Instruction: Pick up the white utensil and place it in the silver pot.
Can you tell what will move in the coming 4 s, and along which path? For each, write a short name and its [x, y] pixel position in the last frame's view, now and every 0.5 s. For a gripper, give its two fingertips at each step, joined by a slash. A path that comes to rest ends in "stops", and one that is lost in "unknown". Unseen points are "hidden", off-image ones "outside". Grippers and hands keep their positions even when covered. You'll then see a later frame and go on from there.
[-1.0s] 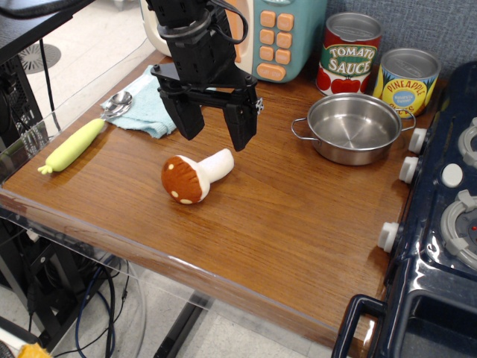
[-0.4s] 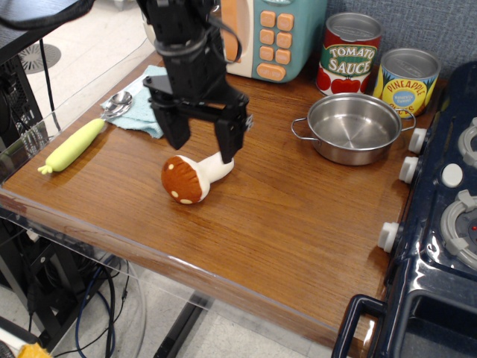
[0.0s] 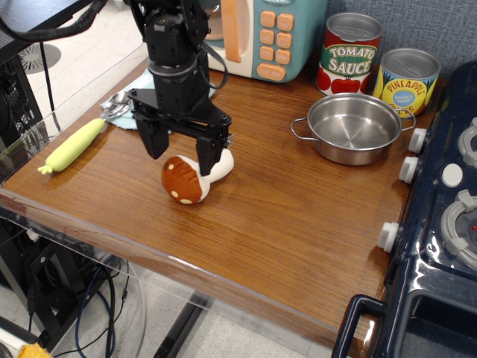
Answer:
plush mushroom with brown cap: [196, 176] [196, 175] [198, 169] [227, 126] [282, 82] [335, 81] [358, 110] [364, 122] [350, 135]
black robot gripper: [156, 157]/[205, 175] [157, 170]/[195, 184] [163, 165]/[186, 173] [191, 126]/[215, 133] [243, 83]/[268, 89] [296, 82]/[322, 87] [322, 108]/[345, 113] [328, 118]/[355, 124] [313, 128]/[362, 140]

